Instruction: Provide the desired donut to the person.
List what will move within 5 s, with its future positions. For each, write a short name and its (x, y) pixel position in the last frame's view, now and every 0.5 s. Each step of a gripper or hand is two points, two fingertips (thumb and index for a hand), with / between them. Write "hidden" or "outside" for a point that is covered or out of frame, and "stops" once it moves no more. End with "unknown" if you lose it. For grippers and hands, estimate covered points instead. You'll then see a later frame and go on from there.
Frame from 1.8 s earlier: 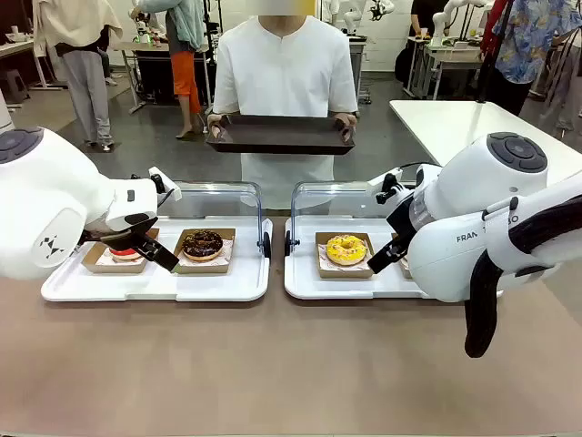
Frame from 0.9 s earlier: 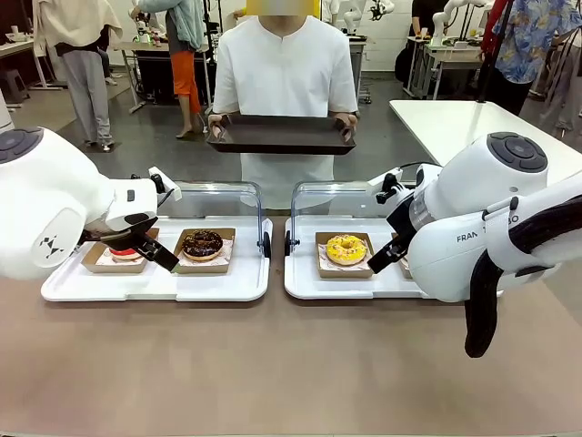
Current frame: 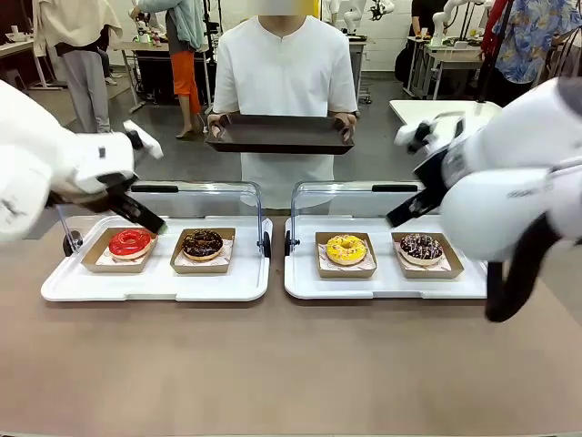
hand on the right: (340, 117)/(346, 137) (340, 117)/(346, 137) (340, 117)/(346, 137) (340, 117)/(346, 137) (339, 117)/(345, 138) (338, 117)/(344, 139) (338, 118)/(344, 139) (338, 118)/(344, 140) (339, 119)/(344, 140) (345, 114)/(350, 134) (355, 105)/(362, 123)
robot's left gripper: (161, 229)/(129, 209) (107, 192)/(71, 166) (101, 172)/(63, 143) (107, 164)/(79, 146) (39, 122)/(42, 126) outside/(1, 112) outside outside outside stops
robot's right gripper: (428, 202)/(393, 219) (481, 180)/(442, 205) (489, 171)/(449, 200) (486, 165)/(454, 180) (546, 131)/(550, 126) outside outside outside stops

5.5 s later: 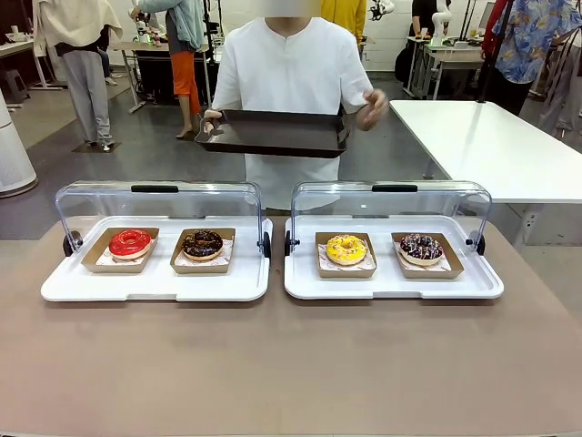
hand on the left: (220, 115)/(208, 131) (218, 114)/(206, 130) (217, 113)/(206, 130) (215, 114)/(204, 131) (211, 115)/(200, 133) (206, 117)/(196, 134) (206, 117)/(197, 134) (211, 116)/(200, 133) (216, 115)/(204, 132) stops
hand on the right: (366, 96)/(373, 113) (412, 110)/(417, 135) (428, 131)/(432, 159) (425, 129)/(431, 158) (420, 130)/(427, 159) (414, 130)/(423, 159) stops
robot's right gripper: outside outside outside outside (540, 167)/(555, 187) (498, 242)/(513, 277) (490, 244)/(503, 279) (490, 245)/(503, 279) (469, 252)/(482, 283) (448, 251)/(457, 277) (443, 261)/(455, 287)

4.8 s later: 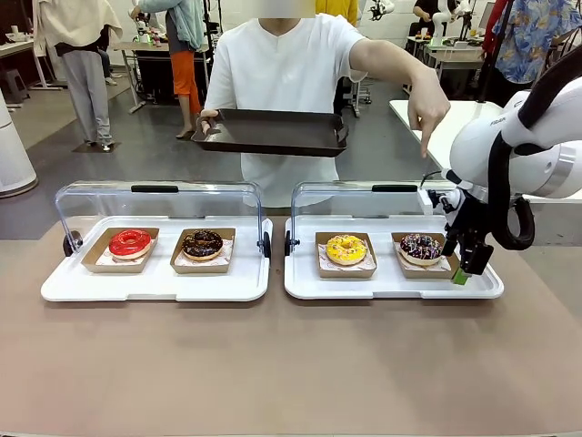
white-drizzled chocolate donut in cardboard box: (426, 254) (426, 254) (426, 254) (428, 256) (429, 258) (436, 261) (449, 265) (471, 227) (462, 204) (453, 181) (456, 176)
black serving tray: (270, 132) (270, 132) (270, 132) (270, 132) (270, 132) (269, 133) (268, 135) (273, 135) (276, 137) (279, 138) (274, 159)
hand on the left: (217, 114)/(206, 131) (217, 114)/(206, 131) (216, 114)/(206, 131) (217, 114)/(206, 131) (218, 114)/(206, 131) (218, 115)/(206, 132) (216, 117)/(205, 133) (217, 118)/(206, 135) (216, 120)/(204, 134) (214, 122)/(201, 134) (199, 140)/(186, 150)
hand on the right: (415, 128)/(424, 157) (413, 127)/(423, 157) (412, 127)/(422, 157) (411, 127)/(421, 157) (412, 126)/(421, 155) (391, 125)/(395, 150) (355, 125)/(351, 145) (336, 122)/(344, 138) (342, 123)/(350, 139) (347, 124)/(356, 139) (351, 141)/(362, 155)
robot's right gripper: (446, 257)/(457, 283) (443, 265)/(454, 292) (443, 271)/(450, 288) (444, 273)/(450, 287) (446, 280)/(447, 280) (447, 278)/(447, 278) (469, 276)/(469, 276) (499, 242)/(499, 243) (501, 185)/(501, 185) (480, 185)/(480, 185) (483, 180)/(484, 180)

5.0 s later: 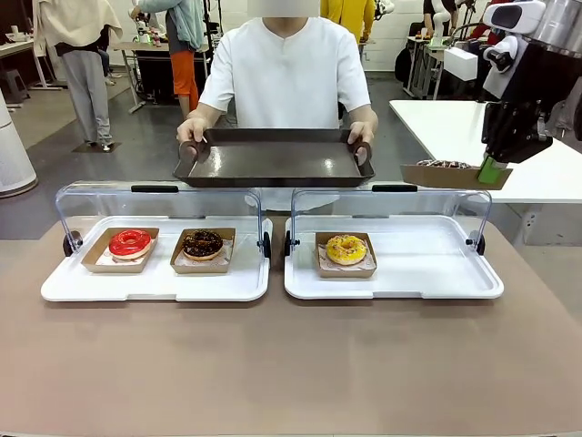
white-drizzled chocolate donut in cardboard box: (456, 176) (456, 177) (444, 145) (432, 114) (395, 105) (337, 124) (338, 132) (343, 142) (345, 147) (344, 151) (345, 156)
robot's right gripper: (483, 180)/(484, 180) (483, 181)/(484, 182) (483, 182)/(484, 182) (477, 147)/(477, 148) (410, 95)/(411, 96) (356, 126)/(356, 127) (356, 133)/(357, 134) (360, 144)/(360, 144) (360, 150)/(361, 150) (358, 143)/(365, 158) (360, 142)/(369, 159)

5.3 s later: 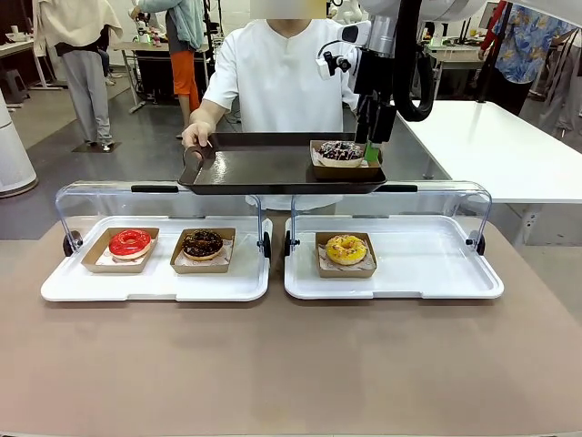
white-drizzled chocolate donut in cardboard box: (346, 159) (340, 159) (338, 159) (335, 155) (334, 141) (332, 132) (327, 129) (324, 129) stops
black serving tray: (282, 164) (279, 163) (278, 164) (275, 159) (279, 143) (282, 133) (280, 131) (278, 132) stops
hand on the left: (204, 145)/(193, 155) (200, 144)/(190, 154) (197, 146)/(187, 156) (196, 140)/(185, 150) (206, 125)/(194, 137) (220, 118)/(208, 130) stops
hand on the right: (362, 147)/(373, 158) (359, 144)/(369, 155) (355, 143)/(368, 154) (351, 137)/(365, 147) (348, 125)/(359, 135) (346, 118)/(355, 130) (342, 117)/(351, 130) (339, 117)/(349, 131) (338, 118)/(348, 133) (337, 118)/(347, 133) (355, 110)/(358, 128)
robot's right gripper: (361, 143)/(369, 160) (359, 142)/(370, 159) (415, 144)/(438, 162) (442, 159)/(469, 182) (441, 158)/(468, 180) (441, 157)/(468, 180) (442, 157)/(468, 180) (484, 134)/(506, 152) (538, 140)/(562, 157) outside outside

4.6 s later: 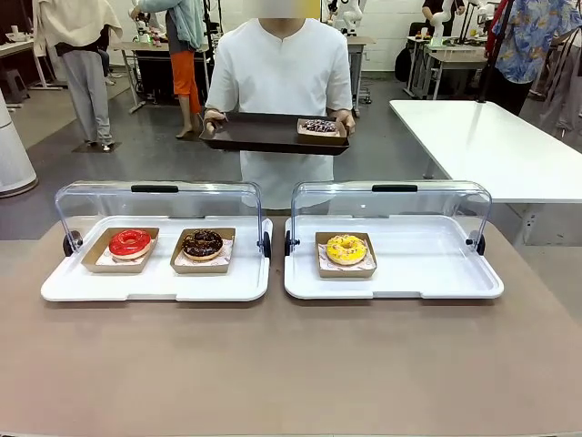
hand on the right: (336, 118)/(346, 133) (360, 107)/(361, 127) (356, 60)/(355, 44) (347, 104)/(343, 123) (340, 130)/(339, 162) (334, 136)/(336, 170) (331, 137)/(334, 172) (333, 137)/(335, 171) (337, 136)/(339, 170) stops
robot's right gripper: outside outside outside outside outside outside outside outside outside (550, 133)/outside (415, 218)/(446, 247)

